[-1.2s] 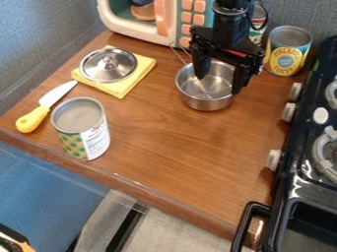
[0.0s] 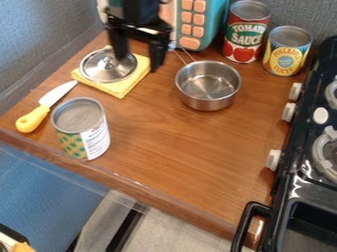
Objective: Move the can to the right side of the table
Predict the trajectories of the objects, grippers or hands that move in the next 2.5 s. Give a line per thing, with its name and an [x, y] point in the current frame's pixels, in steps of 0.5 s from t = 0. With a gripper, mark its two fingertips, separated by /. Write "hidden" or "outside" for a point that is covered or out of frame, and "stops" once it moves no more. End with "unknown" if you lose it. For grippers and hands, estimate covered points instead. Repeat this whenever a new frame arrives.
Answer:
green and yellow patterned can: [81, 129] [81, 129] [89, 128] [107, 126] [126, 124] [141, 123]
black robot gripper: [121, 59]/[154, 72] [60, 77]/[92, 90] [30, 95]/[62, 108] [47, 114]/[81, 127] [64, 132]/[99, 147] [78, 147]/[114, 163]

